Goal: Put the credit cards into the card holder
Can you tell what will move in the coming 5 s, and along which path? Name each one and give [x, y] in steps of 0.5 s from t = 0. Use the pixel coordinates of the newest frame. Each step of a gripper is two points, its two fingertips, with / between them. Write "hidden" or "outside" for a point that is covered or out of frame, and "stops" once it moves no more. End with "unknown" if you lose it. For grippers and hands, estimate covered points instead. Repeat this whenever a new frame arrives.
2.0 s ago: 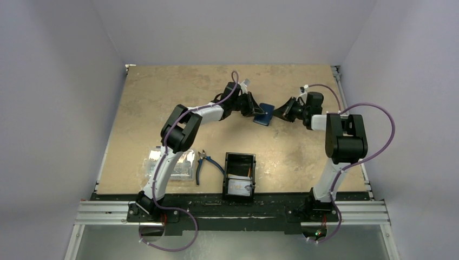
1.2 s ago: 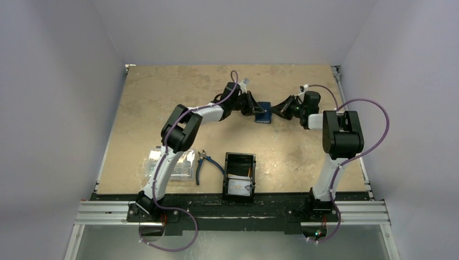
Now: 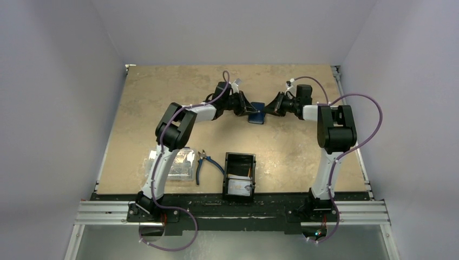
robot's right gripper: [262, 110]/[262, 111] [262, 110]/[262, 110] [260, 110]/[260, 110] [260, 110]/[260, 110] [259, 110]/[259, 110] [257, 110]/[258, 110] [253, 110]/[256, 110] [252, 112]/[255, 113] [249, 106]/[262, 108] [265, 95]/[280, 99] [253, 106]/[263, 108]

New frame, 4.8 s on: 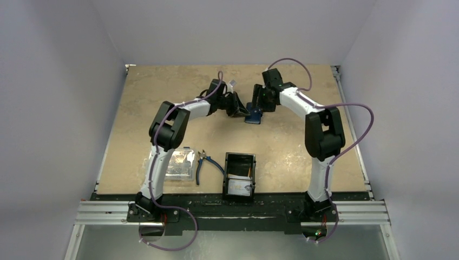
robot's right gripper: [253, 107]/[264, 110] [260, 106]/[266, 106] [257, 107]/[262, 107] [258, 108]/[263, 108] [258, 109]/[262, 110] [261, 110]/[261, 110] [268, 110]/[268, 110] [259, 110]/[259, 110] [259, 110]/[259, 110] [256, 109]/[256, 109] [253, 111]/[253, 111]

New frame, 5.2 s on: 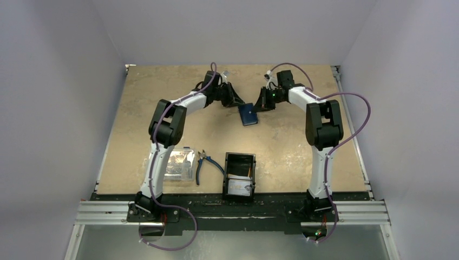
robot's left gripper: [244, 104]/[245, 104] [246, 107]/[247, 106] [247, 107]/[247, 106] [235, 109]/[241, 106] [238, 117]/[241, 116] stops
robot's right gripper: [252, 111]/[252, 111] [252, 112]/[252, 112] [250, 112]/[250, 112] [249, 113]/[249, 113] [250, 112]/[250, 112] [250, 111]/[250, 111] [248, 111]/[248, 111] [248, 110]/[248, 110] [246, 112]/[246, 112] [244, 115]/[246, 114] [239, 115]/[242, 114]

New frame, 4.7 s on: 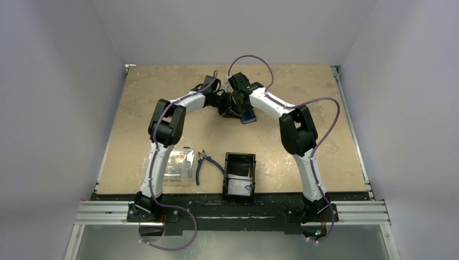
blue card holder: [247, 113] [242, 107] [235, 108] [230, 110] [232, 108] [234, 107] [237, 107] stops
robot's left gripper: [240, 117]/[242, 116] [239, 118]/[240, 117] [231, 118]/[232, 117] [229, 120]/[231, 119] [224, 114]/[230, 111] [223, 107]/[229, 103] [226, 106]/[232, 103] stops
robot's right gripper: [242, 116]/[246, 115] [231, 111]/[235, 110] [226, 111]/[228, 110] [227, 127]/[230, 128] [236, 101]/[244, 100] [233, 96]/[238, 95] [238, 102]/[244, 100] stops

